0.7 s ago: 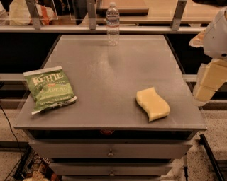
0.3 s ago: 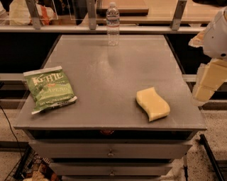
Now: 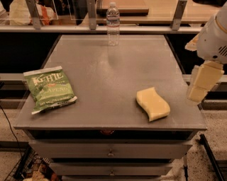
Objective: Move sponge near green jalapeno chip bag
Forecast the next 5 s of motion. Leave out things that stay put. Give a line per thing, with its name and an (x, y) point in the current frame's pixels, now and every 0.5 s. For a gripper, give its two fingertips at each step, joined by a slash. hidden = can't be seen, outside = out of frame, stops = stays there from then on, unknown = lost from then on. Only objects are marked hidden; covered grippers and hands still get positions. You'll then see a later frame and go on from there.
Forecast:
yellow sponge: (153, 104) (153, 104) (153, 104) (153, 104) (153, 104) (153, 104) (153, 104) (153, 103) (152, 99) (153, 93) (156, 87)
robot gripper: (192, 104)/(186, 48) (185, 104)/(181, 53) (173, 108)/(175, 61) (162, 113)/(170, 70) (156, 115)/(165, 75) (151, 118)/(161, 80) (149, 119)/(159, 84) (150, 118)/(157, 88) (152, 113)/(157, 91) (155, 107)/(159, 89) (159, 102)/(162, 83)

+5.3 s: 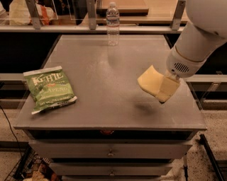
yellow sponge: (156, 84) (135, 71) (129, 67) (113, 65) (91, 63) (81, 63) (70, 63) (63, 62) (65, 59) (65, 58) (67, 62)
robot gripper: (160, 100)/(164, 79) (141, 88)/(144, 66) (135, 84)/(138, 62) (120, 81)/(121, 60) (100, 77)/(99, 57) (90, 76)/(88, 56) (80, 74)/(77, 56) (73, 73)/(70, 55) (74, 70)/(71, 54) (75, 72)/(71, 49) (78, 79)/(72, 42)

